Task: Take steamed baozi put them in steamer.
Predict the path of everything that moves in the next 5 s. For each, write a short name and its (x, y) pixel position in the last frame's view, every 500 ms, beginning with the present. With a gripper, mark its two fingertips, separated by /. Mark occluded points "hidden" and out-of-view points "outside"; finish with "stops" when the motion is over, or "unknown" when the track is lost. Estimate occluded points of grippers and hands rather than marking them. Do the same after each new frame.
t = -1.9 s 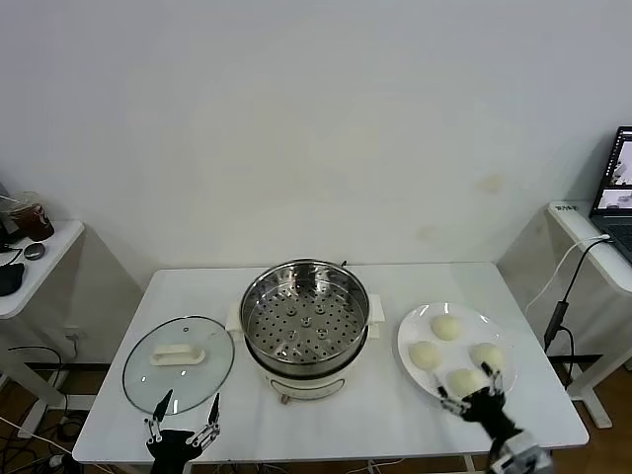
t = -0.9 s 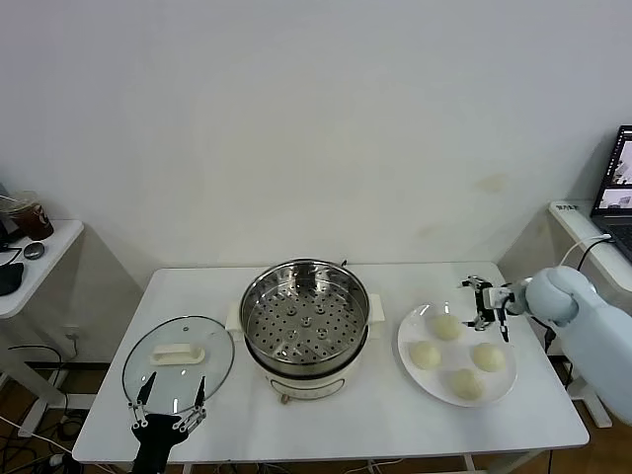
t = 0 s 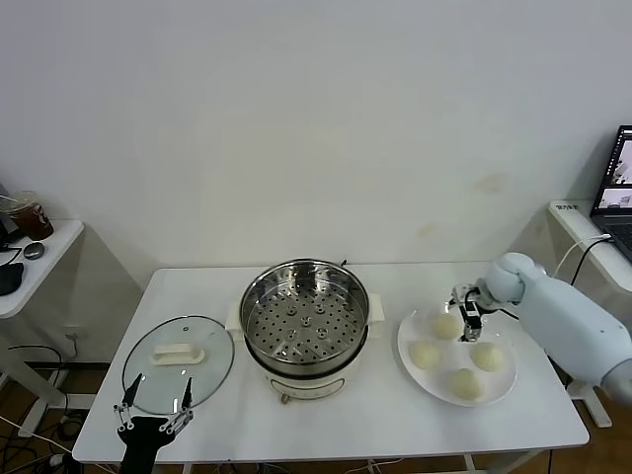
white baozi: (446, 327) (446, 327) (448, 321) (437, 274) (350, 265) (311, 282) (304, 290) stops
robot's left gripper: (138, 373)/(187, 376) (136, 372)/(185, 376) (138, 370)/(187, 374) (138, 364)/(187, 369) (125, 362)/(177, 367) (117, 363)/(169, 366) (116, 366)/(168, 369) (117, 367)/(168, 370) (116, 358)/(168, 362) (110, 361)/(161, 364) (103, 362)/(155, 364)
robot's right gripper: (447, 314)/(457, 344) (446, 321)/(453, 342) (452, 306)/(457, 322) (405, 249)/(413, 266) (315, 264)/(331, 277) (297, 286)/(315, 293) (292, 290)/(315, 295) (289, 271)/(323, 284) (360, 260)/(380, 293) (427, 308)/(440, 344) (435, 333)/(448, 367)

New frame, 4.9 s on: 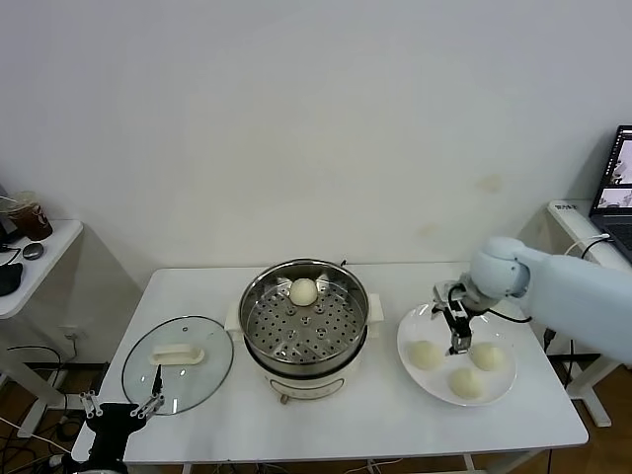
white baozi: (425, 355) (425, 355) (424, 354) (425, 346) (416, 310) (351, 270) (286, 297) (275, 311) (274, 316) stops
robot's left gripper: (104, 361)/(157, 363) (99, 362)/(152, 363) (97, 362)/(150, 363) (97, 361)/(151, 362) (106, 349)/(159, 352) (106, 346)/(158, 350) (98, 343)/(152, 345) (96, 343)/(149, 344) (96, 339)/(150, 341) (100, 338)/(154, 341) (95, 339)/(149, 341)
robot's right gripper: (436, 330)/(449, 365) (427, 343)/(439, 377) (419, 346)/(428, 371) (424, 344)/(429, 359) (405, 280)/(409, 297) (323, 275)/(328, 293) (281, 298)/(284, 316) (273, 306)/(276, 330) (289, 282)/(295, 318) (391, 287)/(407, 324) (460, 332)/(479, 369)

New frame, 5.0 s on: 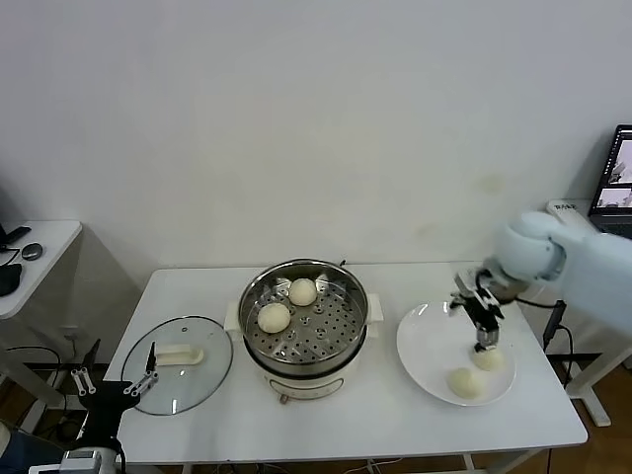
white baozi: (466, 383) (466, 383) (466, 381) (454, 373) (399, 345) (344, 316) (309, 310) (304, 341) (303, 347) stops
robot's left gripper: (95, 339)/(149, 341) (88, 344)/(143, 346) (90, 346)/(144, 348) (91, 344)/(145, 346) (92, 337)/(146, 340) (86, 336)/(142, 338) (78, 338)/(134, 339) (77, 339)/(133, 340) (80, 339)/(136, 340) (82, 334)/(138, 335) (90, 334)/(144, 336)
robot's right gripper: (460, 332)/(479, 369) (469, 366)/(488, 403) (462, 373)/(475, 402) (463, 374)/(470, 391) (439, 299)/(445, 317) (340, 273)/(350, 291) (291, 325)/(308, 338) (295, 346)/(314, 355) (295, 327)/(332, 344) (343, 290)/(376, 316) (442, 289)/(460, 324)

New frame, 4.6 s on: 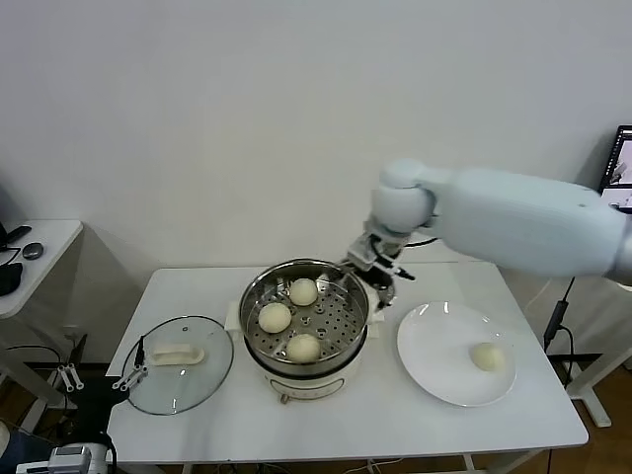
white baozi: (488, 356) (488, 356) (488, 356) (488, 356) (487, 354) (455, 326) (403, 279) (358, 288) (333, 308) (335, 315) (335, 315)
robot's left gripper: (83, 333)/(139, 335) (90, 335)/(145, 337) (86, 341)/(141, 343) (82, 342)/(138, 344) (82, 343)/(138, 344) (87, 337)/(142, 340) (96, 331)/(150, 334) (96, 333)/(150, 336) (94, 334)/(149, 336) stops
robot's right gripper: (362, 283)/(392, 312) (454, 296)/(471, 331) (490, 330)/(502, 366) (489, 339)/(498, 372) (484, 351)/(488, 366) (476, 325)/(479, 339) (398, 266)/(401, 282) (339, 285)/(342, 301) (336, 303)/(338, 319) (335, 295)/(340, 326) (335, 261)/(334, 299)

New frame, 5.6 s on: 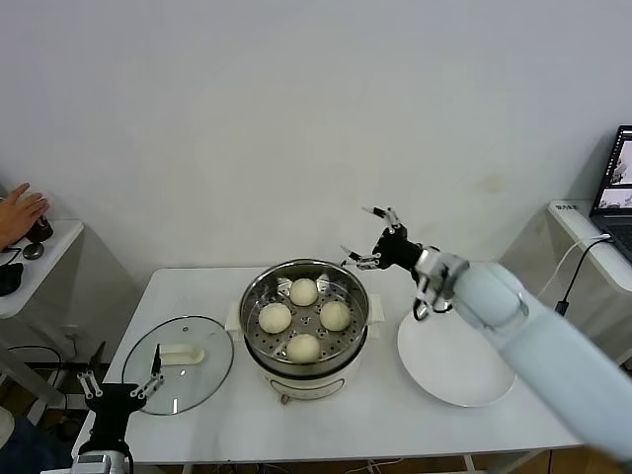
glass lid with cream handle: (178, 364) (178, 364) (178, 364) (178, 364) (178, 364) (176, 364) (167, 360) (161, 343) (170, 307) (248, 300) (294, 305)
robot's left gripper: (102, 341)/(156, 343) (117, 344)/(168, 347) (122, 349)/(158, 367) (156, 349)/(167, 373) (165, 327)/(170, 350) (168, 322)/(171, 338) (161, 326)/(162, 328) (137, 313)/(139, 316) (147, 266)/(150, 269) (232, 259)/(234, 262) (285, 261)/(286, 264)
robot's right gripper: (363, 209)/(339, 246) (454, 263)/(412, 282) (533, 319)/(483, 325) (551, 348)/(500, 350) (545, 362)/(494, 363) (529, 369)/(481, 371) (511, 372)/(465, 375) (483, 377)/(441, 385) (453, 389)/(414, 399) (433, 388)/(396, 398) (426, 387)/(389, 396)

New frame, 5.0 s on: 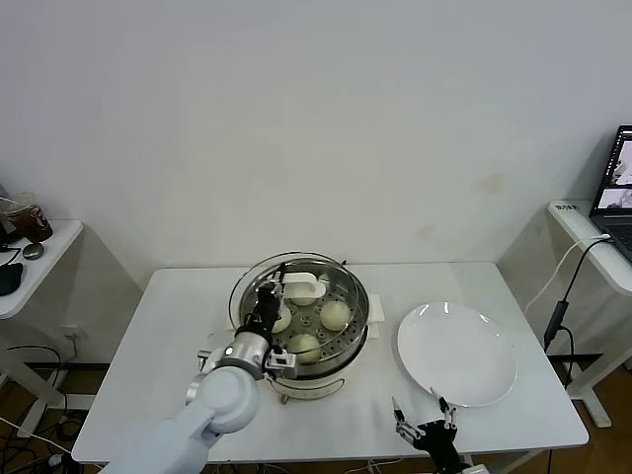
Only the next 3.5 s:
glass lid with cream handle: (294, 305) (302, 310) stops
robot's left gripper: (285, 261)/(286, 264) (296, 267)/(297, 270) (301, 269)/(301, 272) (303, 272)/(304, 276) (297, 269)/(303, 288) (258, 299)/(292, 329) (192, 368)/(240, 380) (164, 418)/(211, 421)
robot's right gripper: (426, 387)/(389, 396) (420, 386)/(383, 396) (415, 387)/(379, 397) (412, 388)/(376, 399) (412, 387)/(375, 398) (416, 384)/(378, 396) (439, 385)/(400, 395) (448, 395)/(407, 403)

